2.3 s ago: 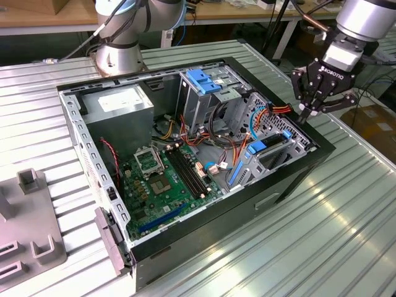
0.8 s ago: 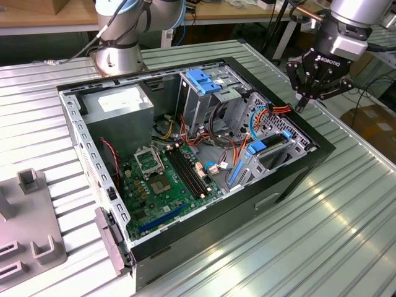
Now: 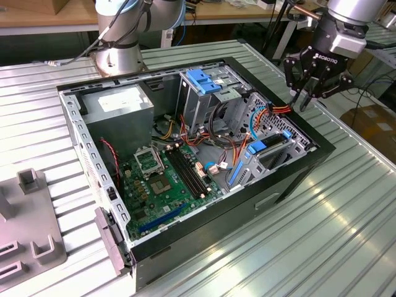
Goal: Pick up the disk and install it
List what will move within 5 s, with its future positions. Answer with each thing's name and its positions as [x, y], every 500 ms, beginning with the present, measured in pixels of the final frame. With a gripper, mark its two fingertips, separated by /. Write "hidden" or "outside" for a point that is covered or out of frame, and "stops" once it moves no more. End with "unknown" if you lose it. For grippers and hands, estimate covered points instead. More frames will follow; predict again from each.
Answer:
gripper: [292, 103]/[302, 106] [292, 103]/[302, 105] [292, 103]/[301, 105] [292, 104]/[301, 105] [289, 103]/[297, 105] [287, 103]/[295, 105] [286, 104]/[295, 106] [289, 104]/[292, 105] stops

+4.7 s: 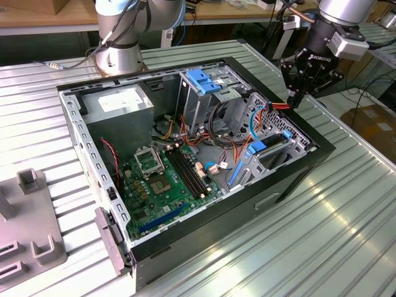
black SATA power connector with red and orange wires: [289, 106] [286, 107] [286, 107] [285, 107] [285, 107] [285, 107] [285, 108] [284, 109] [282, 110] [281, 111] [280, 112]
gripper: [290, 102]/[293, 102] [287, 103]/[290, 103] [286, 104]/[289, 104] [286, 104]/[289, 104] [286, 104]/[289, 104] [286, 104]/[289, 104] [286, 104]/[289, 105] [284, 105]/[287, 105] [283, 106]/[286, 107] stops

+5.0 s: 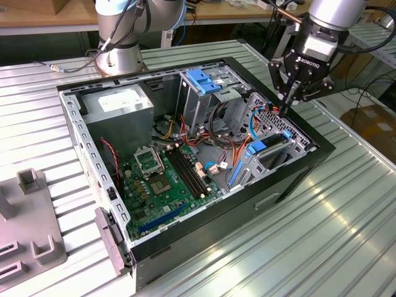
black SATA power connector with red and orange wires: [280, 112] [279, 112] [279, 113] [279, 114] [277, 115] [275, 116] [275, 117] [275, 119] [274, 120] stops
gripper: [282, 107]/[285, 108] [281, 107]/[284, 109] [281, 108]/[284, 110] [281, 110]/[284, 111] [280, 110]/[283, 112] [277, 111]/[280, 113] [279, 114]/[281, 116] [278, 115]/[281, 117] [278, 116]/[281, 118] stops

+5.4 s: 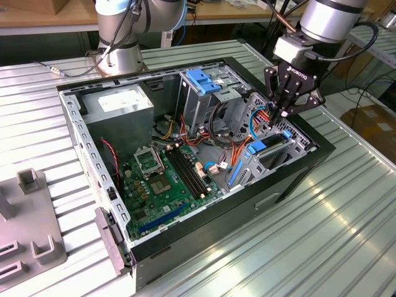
black SATA power connector with red and orange wires: [271, 122] [271, 122] [271, 123] [272, 124] [272, 125] [273, 126] [273, 127] [275, 129] stops
gripper: [275, 118]/[277, 120] [275, 119]/[277, 120] [275, 119]/[277, 121] [276, 120]/[278, 122] [277, 121]/[279, 123] [277, 122]/[279, 124] [279, 124]/[281, 126] [280, 125]/[282, 127] [281, 127]/[284, 129] stops

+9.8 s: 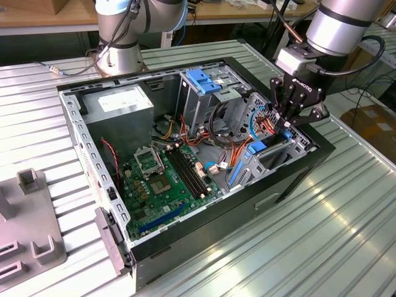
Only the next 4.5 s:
gripper: [281, 129]/[281, 129] [281, 129]/[281, 129] [281, 128]/[281, 128] [284, 124]/[284, 124] [287, 114]/[287, 114] [279, 108]/[280, 108] [276, 102]/[276, 102] [275, 101]/[275, 101] [269, 96]/[271, 97] [264, 96]/[272, 100]

